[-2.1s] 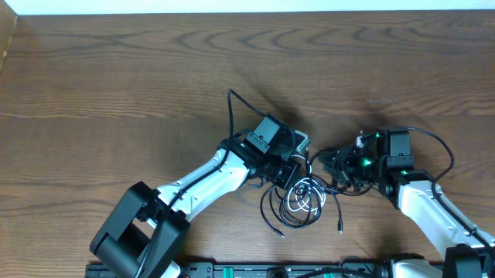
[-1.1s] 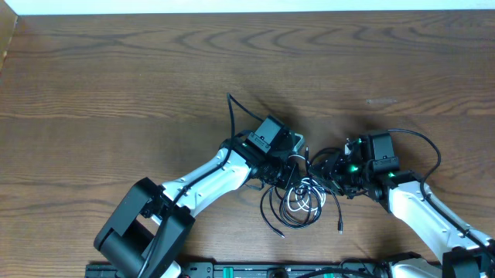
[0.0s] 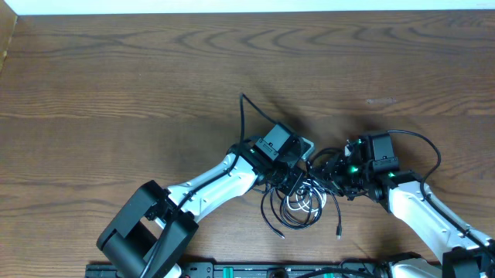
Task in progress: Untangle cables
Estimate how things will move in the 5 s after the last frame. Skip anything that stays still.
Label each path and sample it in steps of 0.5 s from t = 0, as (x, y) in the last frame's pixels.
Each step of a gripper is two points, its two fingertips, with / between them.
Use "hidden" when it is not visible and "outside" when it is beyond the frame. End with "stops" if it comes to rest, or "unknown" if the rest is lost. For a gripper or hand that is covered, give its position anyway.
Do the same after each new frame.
black cable: (306, 196) (306, 197) (306, 197) (306, 197) (306, 197) (306, 197) (306, 198) (309, 187) (312, 179) (309, 188) (316, 208)
white cable: (306, 194) (306, 196) (306, 197) (307, 197) (307, 197) (307, 197) (306, 197) (300, 182) (292, 167) (288, 169) (294, 188)
robot's left gripper: (301, 183)/(302, 184) (304, 185)/(305, 186) (305, 185)/(306, 186) (306, 186)/(306, 187) (306, 186)/(306, 187) (306, 186)/(306, 187) (306, 186)/(306, 187) (307, 183)/(308, 184) (295, 148)/(296, 148) (293, 159)/(294, 159) (306, 171)/(307, 172)
robot's right gripper: (310, 171)/(316, 178) (310, 174)/(314, 180) (313, 166)/(317, 175) (311, 177)/(315, 186) (312, 178)/(315, 185) (313, 180)/(314, 183) (313, 183)/(313, 183) (319, 190)/(319, 190) (326, 191)/(326, 191) (318, 179)/(320, 181) (312, 173)/(315, 180)

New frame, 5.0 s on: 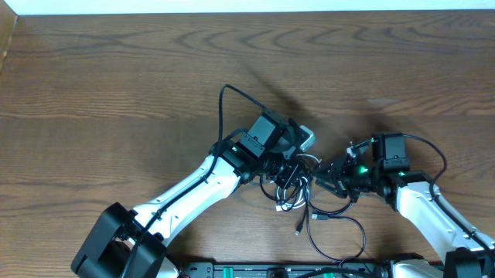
black cable: (316, 208) (316, 206) (315, 208) (313, 210) (313, 212) (311, 212) (307, 213) (302, 214) (298, 215) stops
white cable: (294, 188) (294, 186) (292, 187) (292, 192) (295, 194) (293, 193) (288, 195) (283, 199) (278, 204) (274, 208) (275, 211)
robot's left gripper: (306, 171)/(307, 172) (309, 168)/(310, 168) (302, 170)/(303, 170) (311, 182)/(312, 182) (311, 180)/(312, 180) (310, 177)/(310, 177) (308, 175)/(309, 175) (305, 175)/(305, 175) (279, 176)/(285, 176) (265, 187)/(273, 190) (286, 195)/(293, 199)
robot's right gripper: (312, 173)/(315, 180) (306, 173)/(307, 177) (314, 167)/(316, 172) (314, 173)/(317, 178) (317, 179)/(320, 184) (317, 183)/(319, 186) (311, 186)/(313, 189) (307, 186)/(313, 190) (294, 203)/(302, 203) (309, 198)/(324, 199) (314, 155)/(332, 158)

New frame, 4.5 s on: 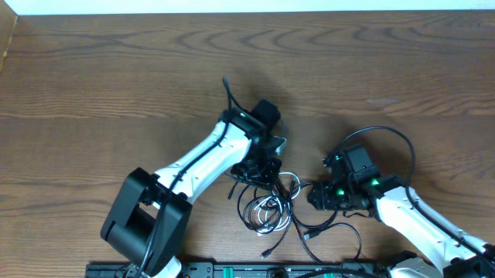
black cable: (293, 216) (297, 215) (299, 213) (301, 208) (311, 173) (326, 114) (326, 114) (326, 114) (326, 114) (326, 114) (326, 135)
white cable: (274, 208) (275, 211) (276, 214) (279, 207) (293, 163) (316, 100) (313, 101) (313, 101) (313, 101) (313, 101) (313, 120)
robot's left gripper: (265, 187)/(273, 190) (286, 195)/(293, 199) (284, 193)/(299, 202) (297, 201)/(298, 202) (314, 120)/(315, 120) (311, 140)/(312, 140) (279, 110)/(296, 114) (305, 90)/(322, 98) (288, 154)/(293, 156) (305, 90)/(331, 102) (312, 108)/(313, 109)
robot's right gripper: (309, 198)/(324, 199) (314, 155)/(332, 158) (315, 160)/(332, 163) (316, 167)/(334, 170) (333, 156)/(344, 163) (335, 151)/(343, 157) (349, 151)/(366, 164) (355, 162)/(382, 181) (355, 161)/(384, 179) stops

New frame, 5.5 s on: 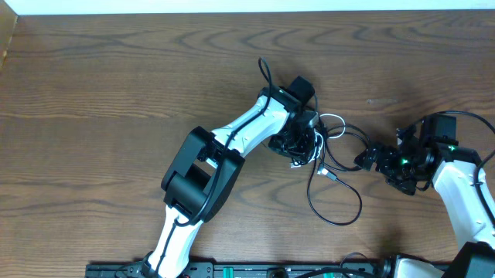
black cable: (327, 160) (327, 160) (327, 160) (328, 162) (331, 169) stops
white cable: (313, 143) (313, 142) (313, 143) (313, 147) (313, 155) (318, 156) (322, 157) (323, 157) (323, 157) (320, 158) (316, 159)
robot's left gripper: (301, 159)/(307, 160) (305, 131)/(318, 136) (311, 120)/(325, 126) (318, 131)/(319, 132) (324, 147)/(325, 148) (333, 148)/(334, 149) stops
robot's right gripper: (356, 159)/(385, 178) (360, 156)/(374, 170) (352, 153)/(361, 165) (351, 154)/(359, 165) (350, 153)/(356, 165) (348, 153)/(351, 161) (349, 152)/(351, 158) (349, 147)/(353, 158) (349, 149)/(352, 157) (347, 144)/(350, 151) (339, 149)/(339, 150)

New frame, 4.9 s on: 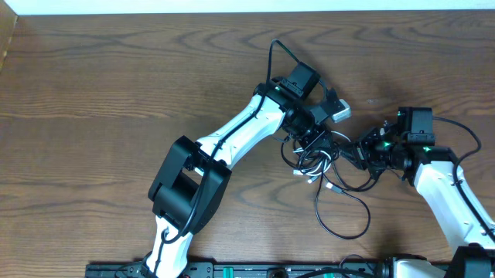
robot's left gripper: (334, 147)/(335, 148) (335, 145)/(337, 149) (333, 142)/(338, 151) (336, 128)/(345, 138) (332, 137)/(339, 147) (329, 140)/(331, 142) (319, 151)/(320, 152) (318, 150)/(320, 154) (319, 150)/(319, 151) (324, 140)/(325, 141) (331, 123)/(332, 124)
robot's right gripper: (339, 148)/(340, 150) (338, 150)/(338, 151) (338, 163)/(338, 163) (346, 169)/(346, 169) (352, 172)/(353, 173) (352, 171)/(353, 173) (351, 173)/(353, 175) (352, 173)/(353, 175) (350, 171)/(353, 176) (344, 163)/(348, 171) (344, 149)/(347, 157)

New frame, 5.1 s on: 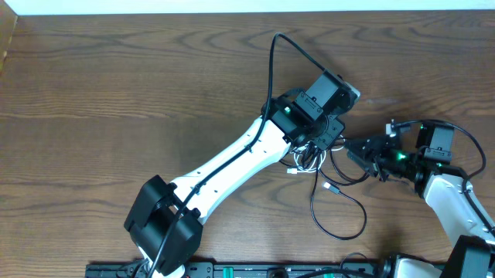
robot's left gripper: (330, 123)/(331, 124) (333, 123)/(334, 123) (334, 124)/(336, 125) (334, 124)/(336, 125) (334, 121)/(336, 122) (315, 121)/(318, 122) (289, 121)/(301, 126) (287, 125)/(299, 131) (286, 127)/(298, 132) (283, 133)/(302, 141) (297, 140)/(320, 151)
robot's right gripper: (345, 143)/(348, 151) (341, 140)/(343, 149) (328, 128)/(331, 139) (328, 129)/(331, 137) (329, 150)/(329, 150) (328, 150)/(331, 154) (332, 150)/(341, 158) (362, 161)/(373, 171) (364, 151)/(376, 160) (357, 152)/(363, 158) (351, 153)/(351, 153)

